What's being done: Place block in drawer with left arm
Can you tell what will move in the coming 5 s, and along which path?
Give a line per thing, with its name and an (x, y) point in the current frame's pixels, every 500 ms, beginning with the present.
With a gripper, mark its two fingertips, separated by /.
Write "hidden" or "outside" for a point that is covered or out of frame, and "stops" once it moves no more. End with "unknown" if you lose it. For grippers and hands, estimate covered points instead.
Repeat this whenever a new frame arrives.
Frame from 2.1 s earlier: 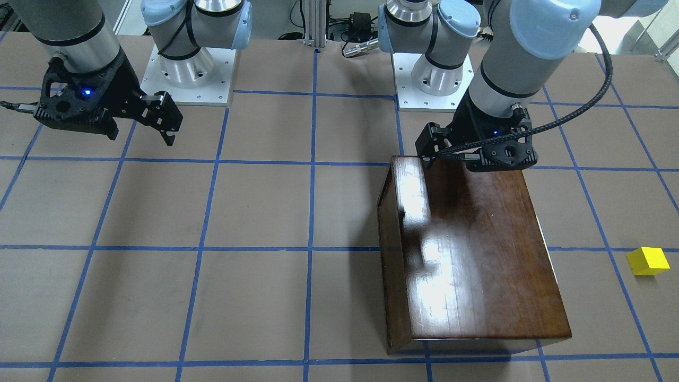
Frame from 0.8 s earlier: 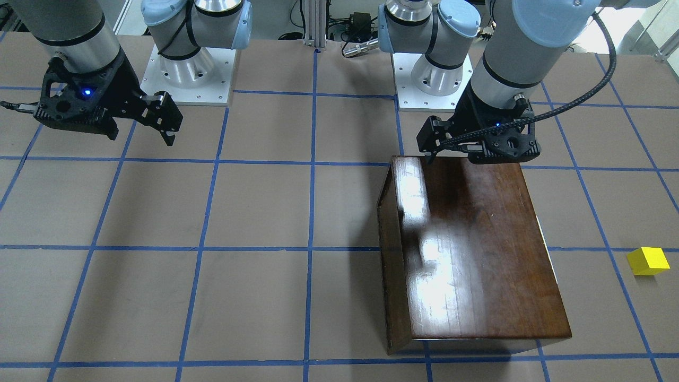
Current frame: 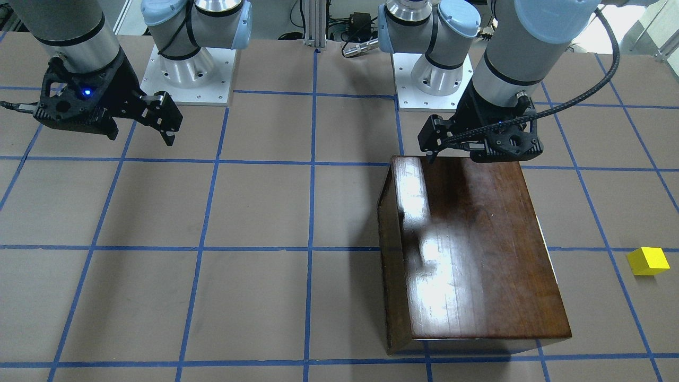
robot's left gripper: (478, 157)/(430, 160) (486, 158)/(438, 162) (528, 166)/(481, 171) (594, 179)/(548, 180) (628, 204)/(586, 200) (626, 234)/(586, 227) (606, 248)/(571, 240) (587, 251)/(556, 244) (577, 252)/(547, 245) (573, 253)/(544, 246) (571, 255)/(542, 247)

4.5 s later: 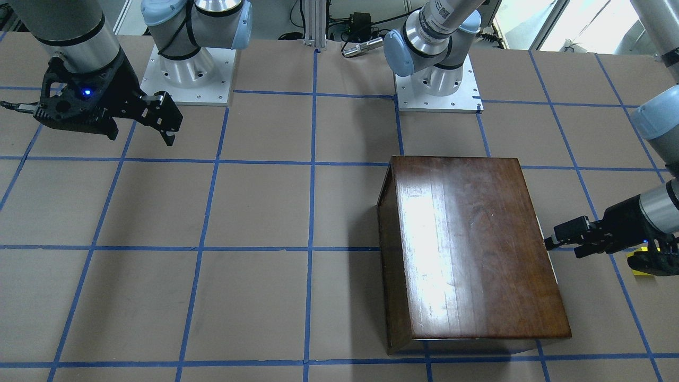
wooden drawer: (477, 253) (477, 253) (477, 253) (478, 253) (479, 253) (481, 253) (484, 253) (488, 253) (491, 253) (495, 253) (500, 253)
robot's left gripper: (574, 253)/(544, 246) (571, 255)/(542, 247) (568, 256)/(540, 249) (566, 257)/(538, 250) (564, 257)/(536, 250) (569, 260)/(541, 253) (575, 263)/(545, 255) (581, 264)/(549, 257) (587, 265)/(554, 258) (591, 266)/(558, 259) (596, 268)/(562, 261)

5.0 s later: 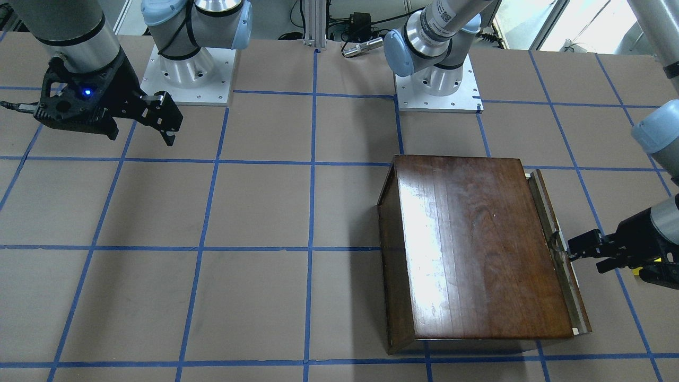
wooden drawer: (500, 253) (504, 253) (508, 253) (512, 253) (517, 253) (521, 253) (525, 253) (530, 253) (534, 253) (539, 253) (544, 253)
robot's left gripper: (596, 269)/(562, 261) (605, 272)/(569, 263) (611, 275)/(574, 266) (615, 277)/(578, 267) (619, 280)/(582, 269) (626, 284)/(588, 272) (633, 287)/(594, 275) (641, 289)/(601, 276) (645, 290)/(605, 277) (649, 292)/(609, 278) (654, 292)/(613, 279)

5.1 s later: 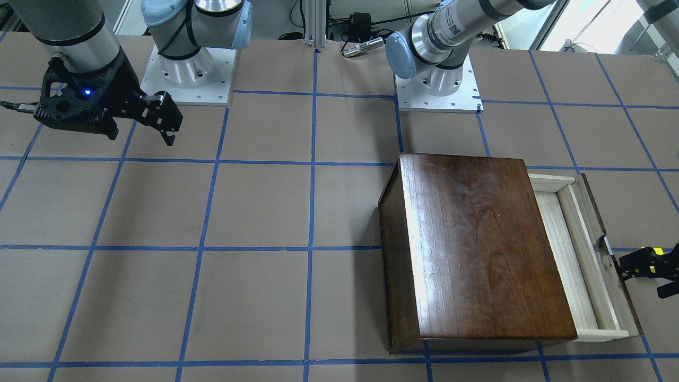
yellow block: (647, 261) (647, 261) (647, 261) (647, 261) (647, 261) (647, 261) (647, 261) (647, 261) (647, 261) (659, 252) (671, 242)
robot's left gripper: (657, 293)/(616, 280) (659, 293)/(618, 280) (661, 282)/(620, 270) outside/(652, 263) outside/(664, 266) outside/(656, 271) outside/(646, 268) (672, 269)/(638, 268) (660, 270)/(636, 269) (676, 266)/(655, 266) outside/(674, 255)

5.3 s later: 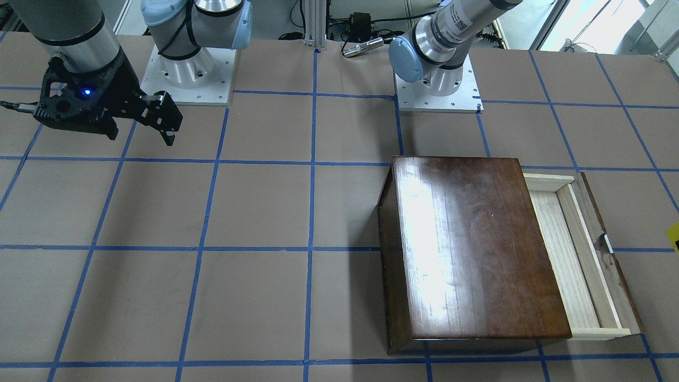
yellow block: (678, 237) (642, 237) (606, 237) (576, 238) (568, 245) (565, 249) stops
robot's left gripper: outside outside/(664, 244) (637, 243)/(612, 244) (588, 250)/(566, 253) (579, 256)/(557, 257) (578, 263)/(555, 262) (595, 259)/(556, 258) (600, 249)/(561, 249) (593, 236)/(546, 238) (543, 216)/(493, 218) (496, 187)/(445, 186)

